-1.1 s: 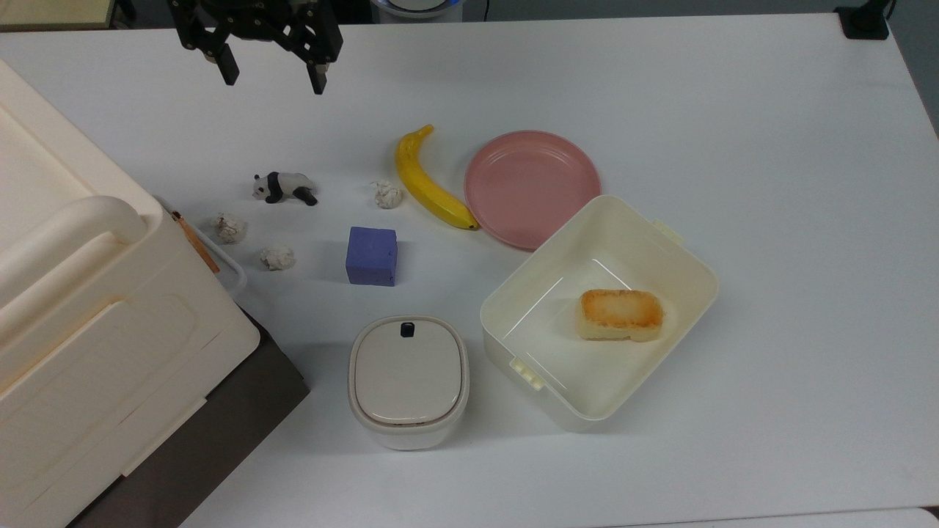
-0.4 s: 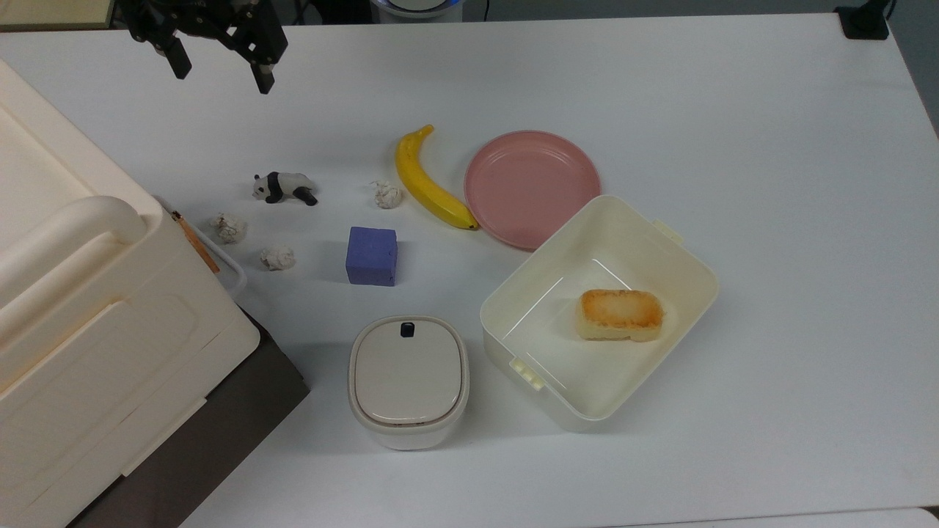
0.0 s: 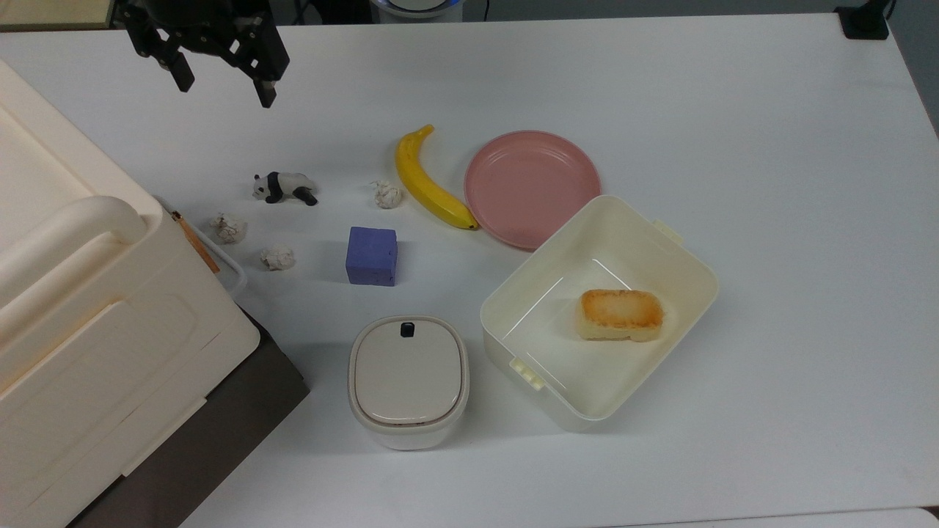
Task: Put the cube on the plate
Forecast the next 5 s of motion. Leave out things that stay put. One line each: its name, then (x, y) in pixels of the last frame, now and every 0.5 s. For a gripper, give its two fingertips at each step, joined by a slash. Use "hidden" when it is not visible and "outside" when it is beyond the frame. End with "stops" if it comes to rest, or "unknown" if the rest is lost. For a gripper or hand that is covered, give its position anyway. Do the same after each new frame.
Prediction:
purple cube: (371, 257) (371, 257) (371, 257) (371, 257) (371, 257) (371, 257) (371, 257) (371, 257) (371, 257) (370, 258) (370, 202)
black robot gripper: (185, 89)/(267, 106) (167, 84)/(251, 103) (146, 56)/(231, 77) (160, 21)/(244, 38) outside (253, 117)/(330, 126) (313, 185)/(386, 191) (342, 218)/(414, 227) (345, 234)/(407, 244) (348, 246)/(395, 254) (348, 190)/(395, 197)

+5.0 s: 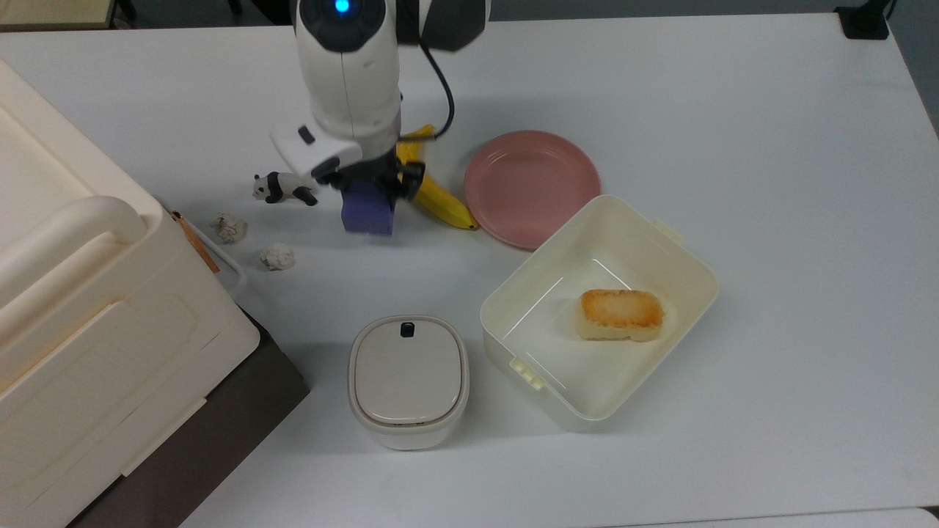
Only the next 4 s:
purple cube: (368, 207) (409, 131) (492, 144) (501, 162) (518, 172) (529, 171) stops
black robot gripper: (346, 195)/(393, 202) (386, 119)/(432, 123) (473, 128)/(516, 143) (484, 139)/(524, 169) (475, 133)/(522, 174) outside outside outside outside

